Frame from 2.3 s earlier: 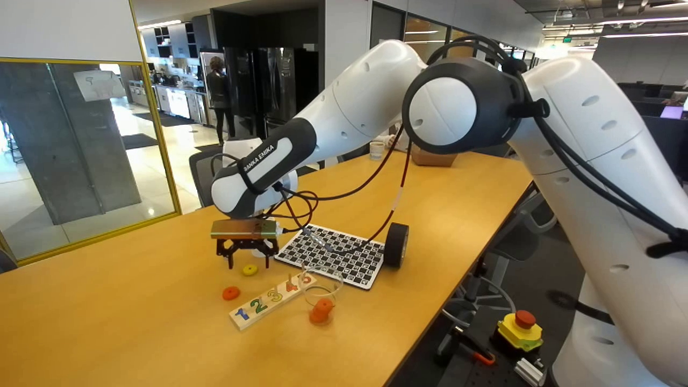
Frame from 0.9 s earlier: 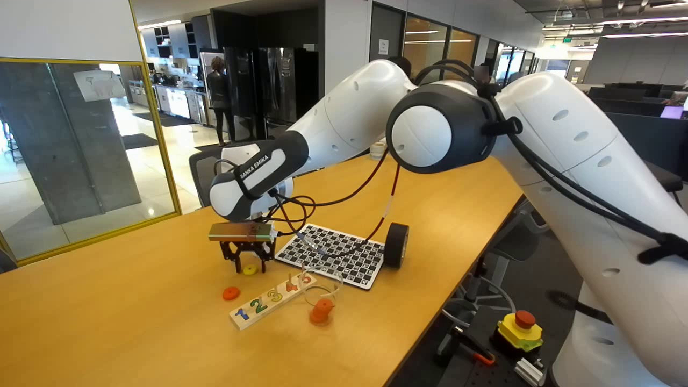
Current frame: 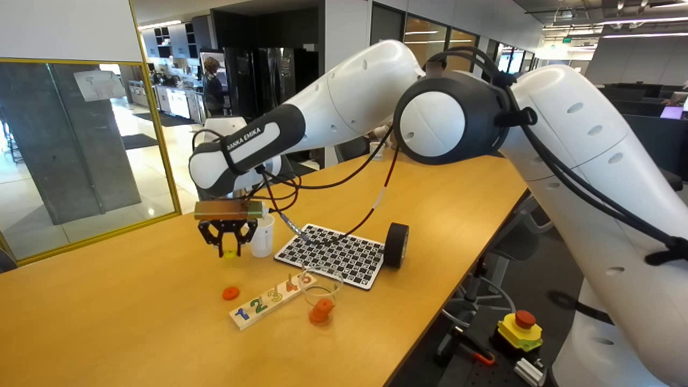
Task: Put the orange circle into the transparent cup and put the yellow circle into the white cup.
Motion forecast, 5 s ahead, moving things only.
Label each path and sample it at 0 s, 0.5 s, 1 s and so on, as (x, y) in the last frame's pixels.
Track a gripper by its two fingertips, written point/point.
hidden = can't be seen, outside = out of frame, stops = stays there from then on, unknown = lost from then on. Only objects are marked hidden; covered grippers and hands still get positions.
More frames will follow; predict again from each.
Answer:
yellow ring: (229, 254) (227, 222) (246, 219) (254, 219) hidden hidden hidden hidden hidden hidden hidden
gripper: (240, 254)/(224, 256) (235, 219)/(220, 219) (256, 219)/(241, 221) (262, 217)/(248, 219) (267, 209)/(237, 213) (237, 212)/(200, 221) (228, 250)/(189, 267) (248, 263)/(216, 281) (250, 272)/(219, 290) (249, 280)/(219, 299) (248, 282)/(218, 301)

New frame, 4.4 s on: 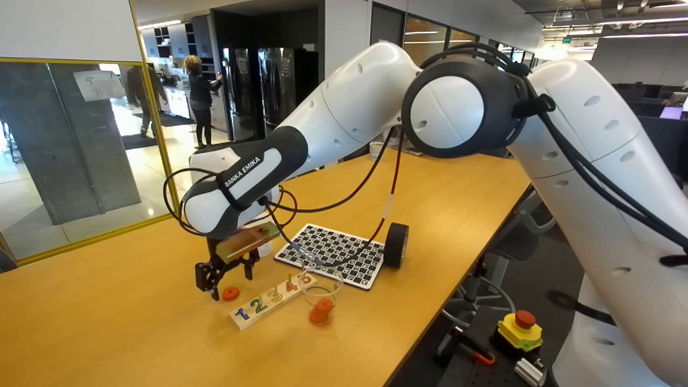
orange ring: (230, 293) (230, 293) (230, 293) (232, 289) (243, 265) (259, 246) (299, 247) (315, 267) (321, 275) (322, 290) (324, 304)
gripper: (249, 279)/(218, 298) (248, 282)/(218, 301) (243, 285)/(220, 300) (238, 289)/(224, 298) (240, 270)/(226, 278) (268, 239)/(254, 246) (306, 245)/(293, 251) (323, 264)/(311, 272) (330, 271)/(316, 280) (339, 256)/(311, 271) (371, 213)/(342, 228)

